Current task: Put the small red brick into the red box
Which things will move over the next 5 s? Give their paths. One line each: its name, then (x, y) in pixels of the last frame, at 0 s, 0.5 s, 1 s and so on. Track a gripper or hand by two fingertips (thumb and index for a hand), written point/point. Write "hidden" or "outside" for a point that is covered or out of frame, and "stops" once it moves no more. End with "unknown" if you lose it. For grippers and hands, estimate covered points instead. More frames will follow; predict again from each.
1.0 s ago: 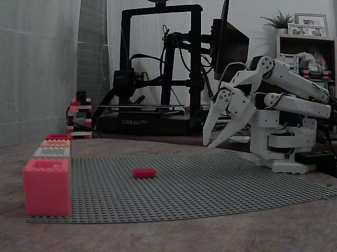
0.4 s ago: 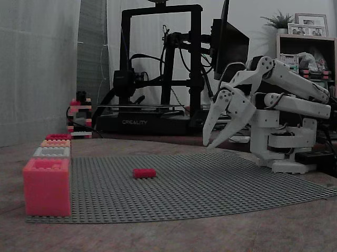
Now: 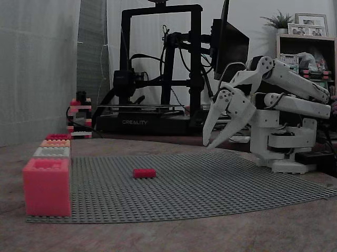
small red brick: (144, 173) (144, 173) (144, 173) (144, 173) (144, 173) (144, 173) (144, 173) (144, 174) (133, 165) (93, 132) (76, 117)
human hand: outside (331, 95)/(328, 98) (329, 88)/(325, 90) (324, 80)/(321, 83) (318, 76)/(314, 80) (315, 75)/(311, 79) (313, 75)/(310, 79) (313, 75)/(309, 79) (312, 75)/(307, 79) (309, 76)/(305, 79) (305, 78)/(301, 81)
gripper: (207, 148)/(207, 148) (208, 149)/(208, 149) (203, 149)/(203, 149) (168, 144)/(167, 143) (152, 152)/(148, 153) (148, 168)/(145, 170) (143, 174)/(139, 177) (142, 178)/(140, 180) (135, 174)/(132, 174) (93, 138)/(87, 135) (75, 118)/(72, 114)

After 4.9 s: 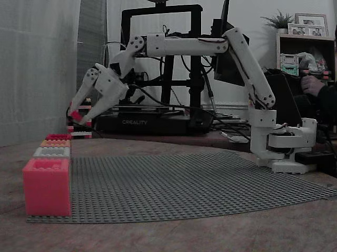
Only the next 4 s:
human hand: (306, 77)/(302, 81) (304, 79)/(299, 83) (301, 81)/(297, 86) (303, 79)/(298, 84) (318, 77)/(313, 83) (332, 90)/(329, 94) outside outside outside
gripper: (77, 122)/(73, 118) (70, 124)/(67, 120) (65, 132)/(61, 129) (63, 131)/(57, 124) (83, 101)/(83, 101) (172, 132)/(172, 132) (202, 146)/(202, 146) (208, 151)/(208, 151) (208, 151)/(208, 151)

